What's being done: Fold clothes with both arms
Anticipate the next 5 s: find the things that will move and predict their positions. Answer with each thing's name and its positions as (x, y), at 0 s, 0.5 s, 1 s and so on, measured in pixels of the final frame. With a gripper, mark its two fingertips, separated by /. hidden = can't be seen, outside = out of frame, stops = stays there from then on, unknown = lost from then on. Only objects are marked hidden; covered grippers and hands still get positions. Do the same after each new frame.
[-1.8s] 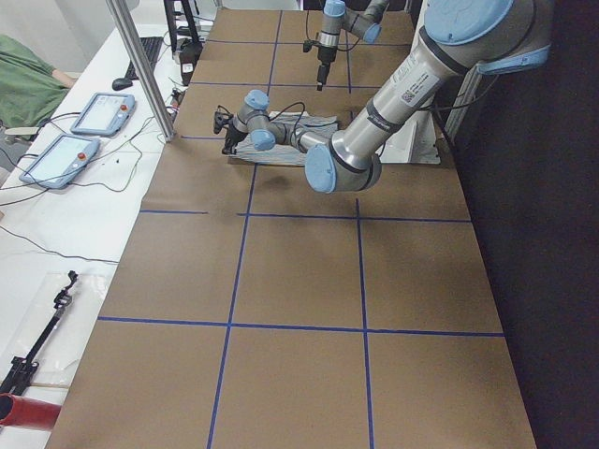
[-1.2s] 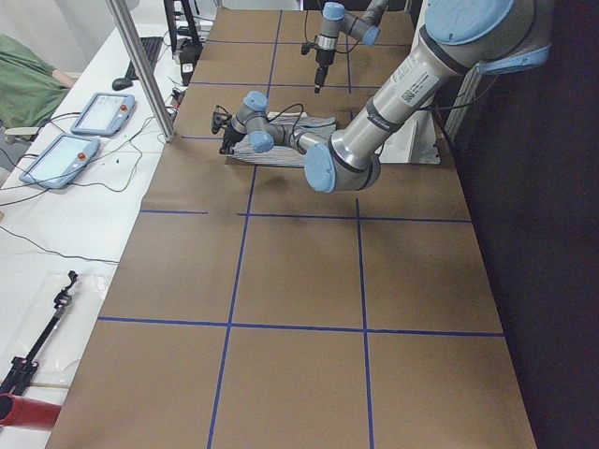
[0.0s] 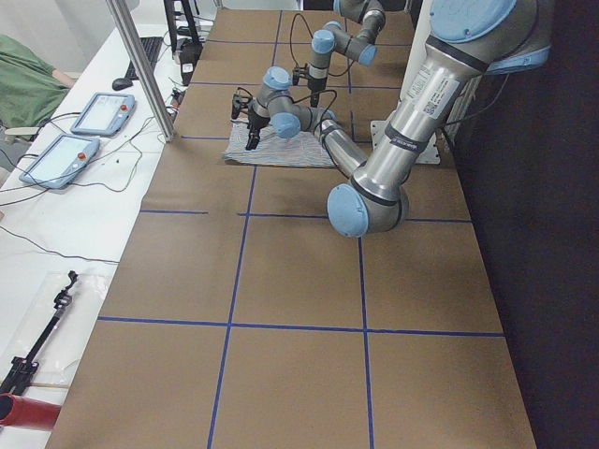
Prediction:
robot's left gripper: (249, 150)/(250, 131) (262, 149)/(264, 129) stops
robot's right gripper: (313, 119)/(314, 106) (321, 130)/(320, 115) (325, 129)/(323, 114) (326, 128)/(323, 112) (325, 125)/(322, 109) (323, 122)/(320, 106) (321, 120)/(318, 104) (320, 112)/(316, 96) (314, 105)/(310, 89) (302, 114)/(298, 99) (300, 122)/(296, 106)

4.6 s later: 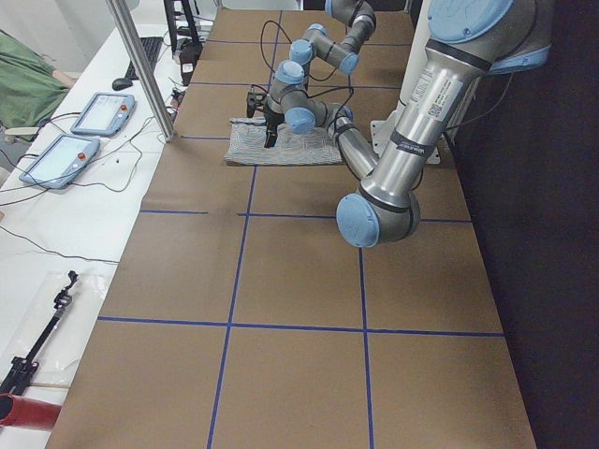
robot's left gripper: (267, 147)/(267, 127) (267, 148)/(267, 128) (266, 148)/(267, 129) (266, 148)/(267, 129) (267, 147)/(267, 128) (265, 147)/(265, 128) (265, 154)/(265, 134) (291, 156)/(286, 138) (323, 160)/(314, 145) (338, 165)/(328, 151) (340, 165)/(332, 153)
robot's right gripper: (301, 116)/(296, 101) (301, 122)/(296, 107) (302, 122)/(298, 107) (299, 115)/(295, 100) (297, 96)/(291, 81) (279, 106)/(274, 92) (269, 111)/(265, 97) (281, 99)/(278, 88) (288, 92)/(286, 83) stops

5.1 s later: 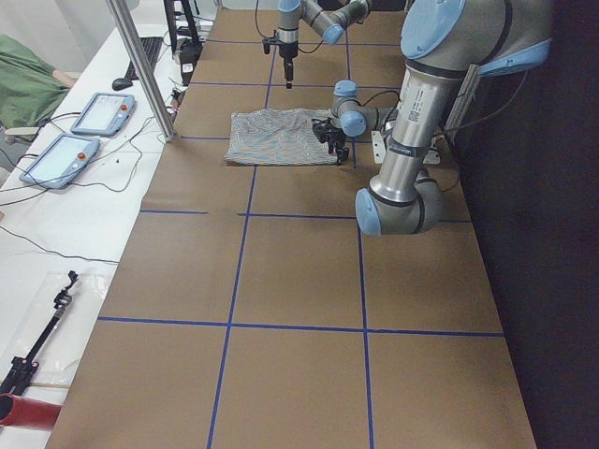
robot's right gripper: (289, 90)/(288, 80) (289, 89)/(288, 80) (290, 89)/(288, 79) (290, 89)/(288, 79) (290, 89)/(288, 79) (290, 89)/(288, 79) (290, 88)/(288, 79) (291, 88)/(289, 78) (296, 91)/(296, 82) (310, 110)/(318, 101) (319, 122)/(331, 113)

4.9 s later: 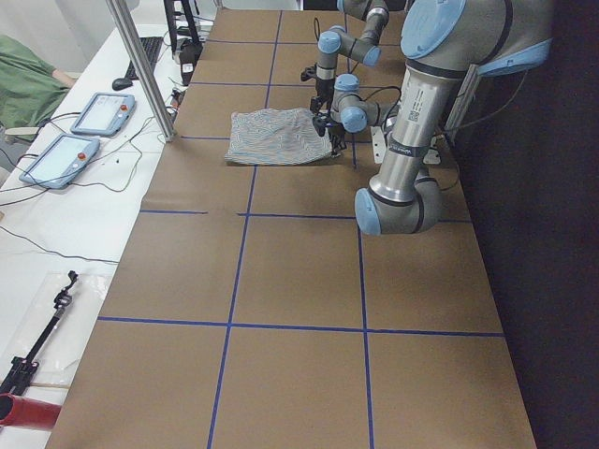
striped shirt: (282, 137) (282, 137) (282, 137) (282, 137) (283, 137) (285, 137) (292, 139) (298, 140) (301, 141) (294, 142) (287, 143)
robot's left gripper: (334, 154)/(334, 154) (334, 154)/(334, 154) (335, 154)/(334, 154) (335, 154)/(334, 154) (334, 154)/(334, 154) (335, 155)/(334, 154) (336, 154)/(336, 154) (353, 152)/(353, 152) (354, 148)/(354, 147) (324, 150)/(323, 150) (314, 151)/(314, 151)
robot's right gripper: (317, 120)/(328, 111) (322, 124)/(335, 116) (324, 126)/(336, 118) (325, 127)/(337, 118) (328, 126)/(333, 122) (329, 123)/(330, 123) (330, 123)/(331, 122) (341, 121)/(342, 121) (344, 121)/(344, 121) (319, 121)/(320, 121) (299, 124)/(300, 124)

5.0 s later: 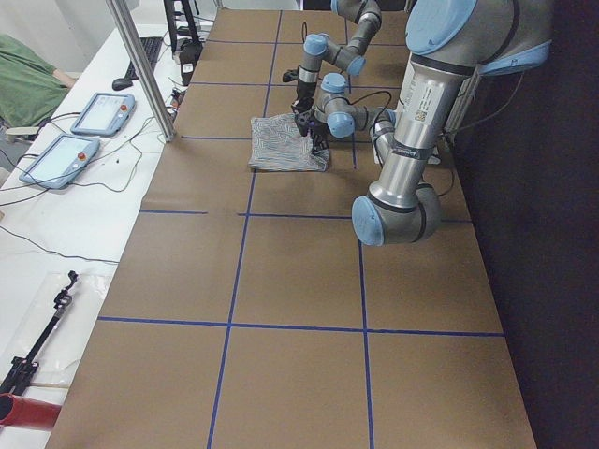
striped shirt: (287, 143) (282, 143) (276, 142) stops
robot's left gripper: (314, 151)/(314, 151) (278, 154)/(278, 154) (253, 169)/(248, 156) (246, 171)/(240, 151) (240, 190)/(238, 169) (238, 196)/(237, 175) (241, 192)/(239, 170) (243, 188)/(241, 166) (232, 190)/(233, 167) (197, 220)/(210, 198) (199, 278)/(222, 254)
robot's right gripper: (300, 124)/(301, 124) (266, 125)/(266, 125) (237, 121)/(246, 119) (237, 121)/(248, 115) (259, 130)/(264, 117) (264, 134)/(265, 119) (255, 128)/(254, 112) (236, 106)/(234, 89) (231, 78)/(229, 64) (251, 31)/(248, 20) (282, 9)/outside

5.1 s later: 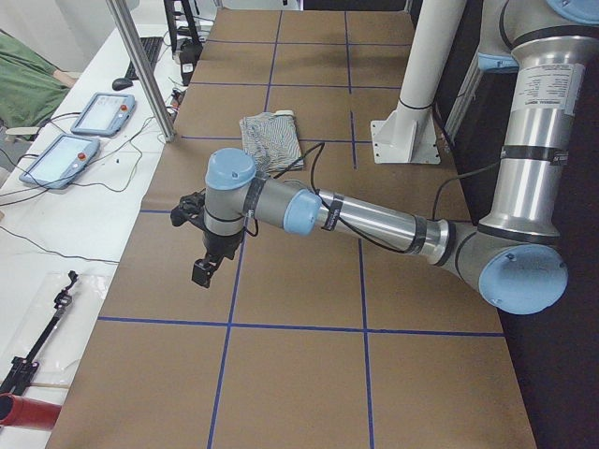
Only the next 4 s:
robot's left gripper: (205, 284)/(228, 259) (222, 310)/(243, 282) (239, 333)/(257, 303) (248, 340)/(264, 308) (249, 339)/(264, 307) (252, 338)/(263, 305) stops
robot's right gripper: (285, 7)/outside (291, 10)/(287, 1) (294, 13)/(292, 6) (297, 15)/(296, 9) (293, 13)/(294, 7) stops

